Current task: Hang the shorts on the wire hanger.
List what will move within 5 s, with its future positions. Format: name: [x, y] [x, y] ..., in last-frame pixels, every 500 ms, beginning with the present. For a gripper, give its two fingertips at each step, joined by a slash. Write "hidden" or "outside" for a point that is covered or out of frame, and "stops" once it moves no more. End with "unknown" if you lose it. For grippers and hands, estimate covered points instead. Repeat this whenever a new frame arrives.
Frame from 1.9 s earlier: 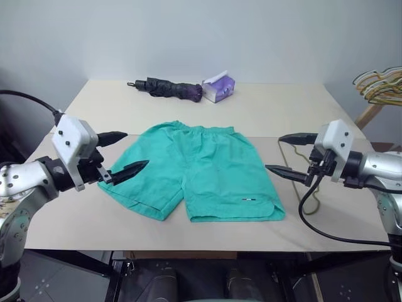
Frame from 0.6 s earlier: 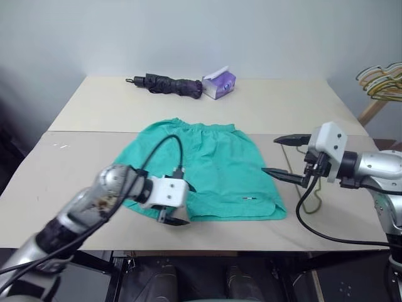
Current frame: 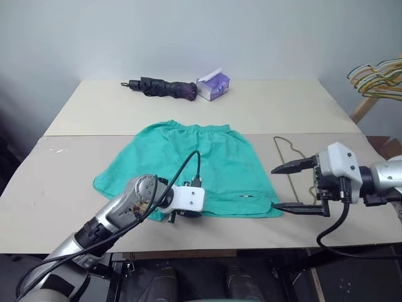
turquoise shorts: [190, 171] [175, 169] [162, 166] [158, 165] [156, 165] [155, 164] [152, 163] [150, 160] [147, 157] [154, 155] [170, 171]
olive green wire hanger: [302, 171] [300, 170] [303, 170] [303, 171] [302, 171] [302, 171] [304, 172] [306, 172] [309, 173] [312, 175] [298, 169]
left gripper: [202, 210]/[202, 215] [153, 180]/[154, 184] [128, 162]/[128, 179] [162, 176]/[163, 206] [170, 195]/[170, 221] [155, 203]/[155, 213] [135, 202]/[135, 205] [119, 194]/[119, 197] [103, 187]/[103, 190] [111, 181]/[111, 184] [121, 182]/[121, 186]
right gripper: [270, 172]/[271, 205] [270, 173]/[270, 206] [266, 173]/[267, 206] [258, 164]/[260, 200] [258, 165]/[262, 202] [263, 163]/[267, 201] [258, 161]/[261, 192] [234, 158]/[236, 176] [210, 155]/[212, 161] [219, 154]/[221, 156] [241, 174]/[243, 179]

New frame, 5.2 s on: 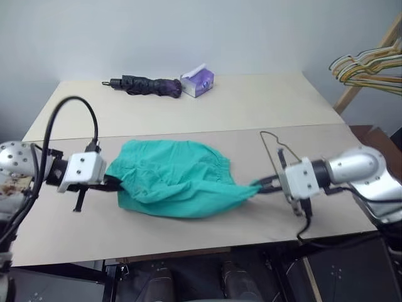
turquoise shorts: [177, 180] [182, 77] [193, 42] [184, 125] [177, 174] [179, 189] [180, 192] [177, 193] [171, 196] [165, 198] [158, 203]
olive green wire hanger: [291, 165] [295, 165] [298, 165] [287, 165] [282, 165] [287, 166] [291, 167] [287, 165] [280, 160] [271, 143] [252, 120]
left gripper: [124, 182]/[124, 188] [122, 15]/[122, 20] [107, 0]/[108, 0] [120, 123]/[121, 127] [125, 219]/[125, 223] [131, 219]/[125, 238] [144, 179]/[137, 216] [177, 154]/[179, 184] [185, 149]/[186, 183] [186, 137]/[189, 170] [185, 121]/[191, 151]
right gripper: [251, 184]/[252, 191] [254, 31]/[253, 36] [271, 8]/[270, 12] [244, 124]/[245, 128] [230, 184]/[232, 187] [239, 198]/[241, 212] [260, 188]/[260, 213] [295, 179]/[288, 187] [289, 179]/[289, 185] [292, 163]/[292, 168] [292, 121]/[291, 125]

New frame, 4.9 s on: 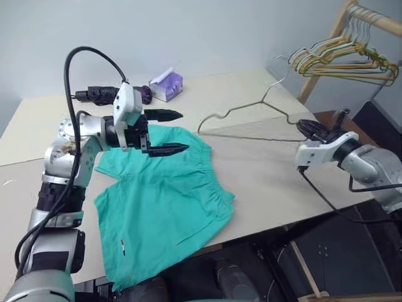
turquoise shorts: [160, 201] [153, 208] [150, 211] [149, 212] [149, 211] [154, 207] [158, 203] [158, 203] [161, 201] [176, 196] [183, 194]
olive green wire hanger: [258, 118] [231, 127] [227, 128] [221, 126] [216, 125] [218, 138] [216, 140] [231, 145] [255, 157] [263, 175] [267, 176]
left gripper: [183, 116]/[190, 147] [192, 143]/[194, 170] [193, 156]/[194, 171] [186, 153]/[187, 160] [179, 148]/[179, 151] [176, 149]/[176, 153] [177, 150]/[177, 154] [171, 140]/[173, 155] [166, 134]/[169, 164] [162, 149]/[166, 180] [159, 151]/[164, 182]
right gripper: [297, 122]/[296, 125] [273, 118]/[271, 122] [268, 116]/[266, 121] [261, 120]/[258, 133] [256, 128]/[252, 154] [258, 138]/[253, 164] [250, 151]/[248, 160] [256, 171]/[255, 174] [270, 196]/[269, 199] [272, 213]/[272, 215] [279, 215]/[278, 218]

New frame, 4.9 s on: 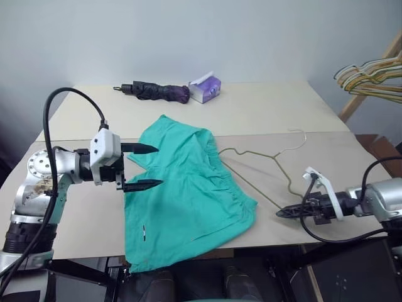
olive green wire hanger: [266, 174] [271, 185] [278, 187] [272, 182] [275, 180] [278, 178] [273, 182] [268, 183] [263, 183] [257, 171] [275, 171]
right gripper: [276, 213]/[276, 215] [288, 226]/[288, 228] [297, 230]/[297, 232] [293, 228]/[294, 230] [287, 217]/[288, 220] [288, 215]/[288, 217] [286, 219]/[286, 221] [284, 221]/[284, 223] [283, 222]/[283, 225] [272, 208]/[273, 211] [282, 205]/[282, 208]

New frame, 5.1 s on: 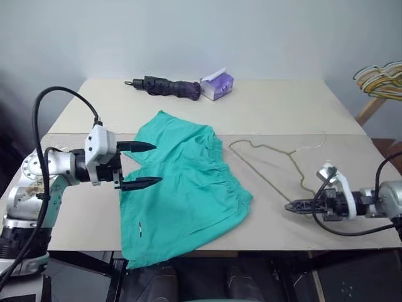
turquoise shorts: [178, 189] [177, 189] [176, 189] [175, 190] [174, 190] [174, 191] [173, 191] [170, 190] [166, 190] [163, 191] [161, 191]
olive green wire hanger: [280, 171] [264, 172] [256, 171] [246, 169] [240, 167] [235, 165] [231, 160] [222, 162] [223, 160] [223, 162] [213, 155]
left gripper: [156, 147]/[163, 179] [158, 148]/[164, 179] [155, 150]/[161, 182] [154, 150]/[160, 182] [154, 149]/[161, 181] [155, 149]/[161, 180] [155, 143]/[163, 175] [156, 144]/[165, 176] stops
right gripper: [285, 206]/[285, 208] [272, 206]/[272, 209] [270, 207]/[271, 209] [264, 203]/[265, 206] [261, 199]/[262, 202] [258, 196]/[259, 198] [255, 194]/[256, 196] [242, 192]/[243, 194] [241, 192]/[242, 194] [241, 195]/[242, 198] [231, 187]/[232, 189]

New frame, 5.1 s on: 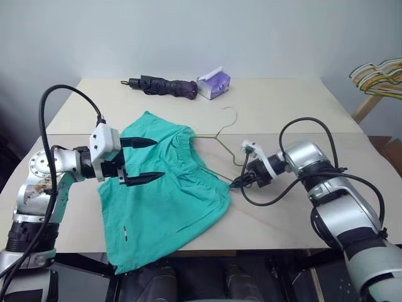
turquoise shorts: [160, 191] [160, 189] [161, 188] [161, 186] [161, 184] [161, 181] [157, 182] [152, 188] [147, 194] [143, 197] [142, 197]
olive green wire hanger: [211, 154] [216, 154] [220, 159] [224, 165] [222, 150] [223, 131] [217, 128] [202, 137] [188, 146] [184, 147] [182, 145]
left gripper: [158, 143]/[165, 173] [156, 140]/[164, 170] [154, 137]/[162, 167] [152, 135]/[160, 165] [147, 128]/[156, 158] [142, 120]/[152, 150] [139, 120]/[147, 147] [140, 138]/[144, 154] [142, 156]/[141, 162] stops
right gripper: [229, 185]/[230, 187] [234, 186]/[234, 189] [239, 192]/[239, 194] [244, 198]/[244, 200] [242, 184]/[242, 186] [236, 168]/[236, 170] [231, 164]/[231, 167] [224, 168]/[224, 171] [217, 172]/[217, 175] [219, 165]/[217, 172] [222, 154]/[219, 167]

